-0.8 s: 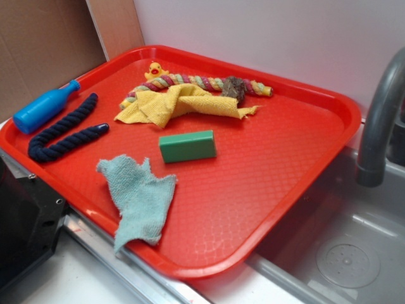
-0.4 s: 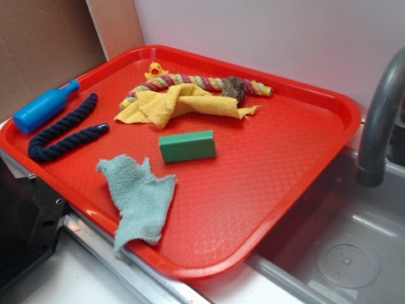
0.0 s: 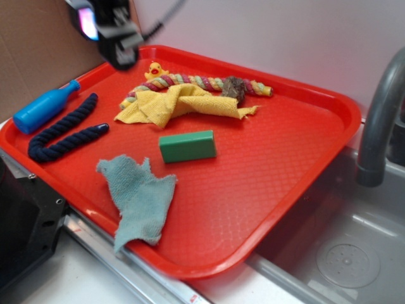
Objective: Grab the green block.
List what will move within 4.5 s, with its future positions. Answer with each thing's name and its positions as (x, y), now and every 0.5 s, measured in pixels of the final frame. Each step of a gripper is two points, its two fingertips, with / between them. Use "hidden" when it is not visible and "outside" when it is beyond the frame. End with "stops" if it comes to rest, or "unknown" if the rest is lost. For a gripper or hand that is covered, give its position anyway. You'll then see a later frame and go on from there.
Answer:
green block: (187, 146) (187, 146) (190, 142) (191, 139) (191, 139) (191, 139) (191, 139) (181, 129) (124, 85) (37, 13)
robot's right gripper: (96, 43)/(123, 66) (160, 111)/(171, 141) (182, 127)/(191, 154) (168, 109)/(172, 119) (115, 51)/(120, 59) (159, 97)/(167, 126) (185, 126)/(194, 156) (203, 140)/(207, 160) (161, 102)/(167, 116) outside

